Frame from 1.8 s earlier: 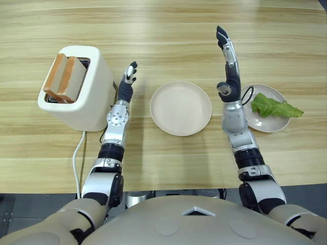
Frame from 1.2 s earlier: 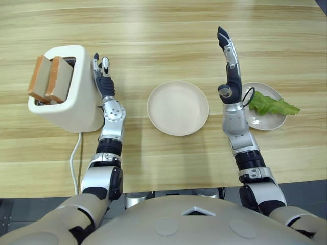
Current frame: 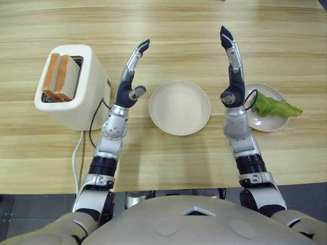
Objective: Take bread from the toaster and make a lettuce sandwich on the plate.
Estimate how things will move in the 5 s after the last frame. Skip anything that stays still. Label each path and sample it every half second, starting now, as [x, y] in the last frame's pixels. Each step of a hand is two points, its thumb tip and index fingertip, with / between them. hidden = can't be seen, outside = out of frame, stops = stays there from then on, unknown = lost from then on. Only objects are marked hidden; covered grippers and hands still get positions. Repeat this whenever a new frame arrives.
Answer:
left robot hand: [144, 89]/[149, 39] [144, 90]/[150, 39] [145, 90]/[151, 38] [145, 90]/[151, 38] [145, 90]/[151, 38] [145, 90]/[151, 38] [145, 90]/[151, 39] [145, 90]/[151, 39] [144, 87]/[149, 40] [143, 86]/[146, 41] [140, 90]/[137, 31]
right robot hand: [223, 97]/[221, 32] [224, 97]/[221, 32] [224, 97]/[221, 33] [223, 97]/[220, 33] [223, 96]/[220, 32] [223, 96]/[220, 32] [223, 95]/[220, 32] [222, 94]/[219, 32] [221, 93]/[217, 32] [220, 92]/[216, 32] [215, 91]/[210, 31]

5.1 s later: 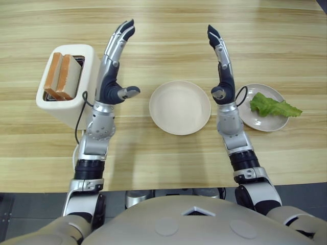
white toaster: [74, 88] [74, 87] [75, 86] [75, 86] [75, 86] [74, 86] [75, 86] [79, 84] [80, 83] [78, 84] [78, 84]
white bread slice: [58, 79] [57, 79] [58, 78] [56, 78] [54, 75] [49, 66] [40, 37] [110, 57] [175, 92] [185, 103] [182, 105]
green lettuce leaf: [273, 106] [273, 106] [273, 106] [273, 106] [272, 106] [273, 107] [274, 107] [278, 110] stops
left robot hand: [139, 90]/[134, 28] [129, 83]/[115, 11] [56, 60]/[33, 27] [57, 72]/[40, 52] [54, 74]/[41, 62] [44, 59]/[35, 48] [29, 18]/[22, 13] [101, 33]/[99, 30] [171, 70]/[172, 67] [182, 86]/[182, 82] [180, 89]/[179, 86]
right robot hand: [214, 91]/[208, 31] [213, 90]/[208, 31] [215, 90]/[212, 32] [218, 90]/[215, 33] [220, 91]/[218, 33] [220, 91]/[218, 33] [231, 88]/[229, 31] [250, 88]/[253, 47] [261, 104]/[265, 75] [265, 118]/[265, 93] [270, 113]/[269, 100]

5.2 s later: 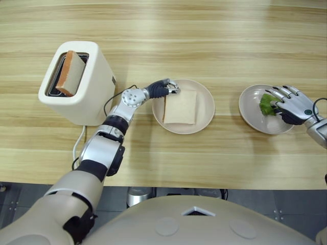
white toaster: [78, 84] [78, 84] [74, 84] [75, 84] [73, 86] [71, 86] [73, 85] [74, 84] [74, 82] stops
white bread slice: [72, 76] [72, 76] [68, 75] [68, 75] [65, 77] [64, 77] [67, 75] [66, 72] [51, 46] [97, 62] [159, 90]
green lettuce leaf: [279, 107] [279, 98] [236, 67] [189, 90] [179, 101] [179, 101] [181, 101] [181, 101] [183, 101] stops
round beige plate: [183, 106] [183, 106] [181, 105] [180, 105] [177, 105] [177, 105] [179, 105] [179, 105] [181, 105] stops
left robot hand: [179, 91]/[178, 88] [173, 72]/[172, 63] [147, 91]/[143, 77] [97, 101]/[118, 75] [60, 90]/[81, 57] [68, 75]/[52, 51] [69, 77]/[51, 56] [69, 78]/[57, 62] [45, 41]/[34, 26] [90, 52]/[83, 40] [153, 78]/[151, 69]
right robot hand: [272, 109]/[271, 103] [279, 101]/[276, 93] [239, 76]/[236, 64] [193, 97]/[189, 88] [182, 113]/[175, 97] [190, 112]/[181, 75] [209, 96]/[205, 43] [223, 86]/[225, 27] [227, 83]/[231, 23] [228, 81]/[231, 24] [228, 80]/[230, 24]

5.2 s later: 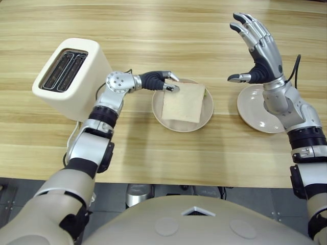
white bread slice: [182, 104] [183, 105] [184, 105] [184, 105] [184, 106] [184, 106] [184, 107] [184, 108] [182, 108] [176, 99] [173, 80]
white bread slice: [183, 102] [193, 99] [192, 95] [190, 97] [190, 98] [189, 99] [188, 100] [189, 100] [186, 100] [179, 91] [175, 72]
green lettuce leaf: [185, 102] [186, 102] [186, 102] [186, 103] [186, 104] [186, 104] [186, 105] [186, 105] [183, 105] [177, 96] [174, 77]
round beige plate: [183, 105] [184, 105] [185, 106] [185, 106] [185, 106] [185, 106] [185, 106] [186, 107] [184, 106] [178, 98] [174, 78]
left robot hand: [178, 89]/[179, 80] [188, 86]/[187, 78] [188, 83]/[186, 76] [187, 87]/[184, 79] [185, 88]/[182, 80] [188, 70]/[182, 59] [181, 62]/[176, 50] [156, 106]/[162, 100] [161, 138]/[166, 135] [163, 139]/[166, 136] [162, 110]/[165, 107]
right robot hand: [228, 79]/[230, 24] [220, 86]/[219, 35] [216, 92]/[212, 45] [211, 109]/[202, 67] [206, 131]/[191, 100] [203, 138]/[187, 112] [201, 130]/[188, 109] [204, 105]/[202, 101] [201, 142]/[195, 138] [198, 137]/[191, 132] [193, 109]/[187, 104]

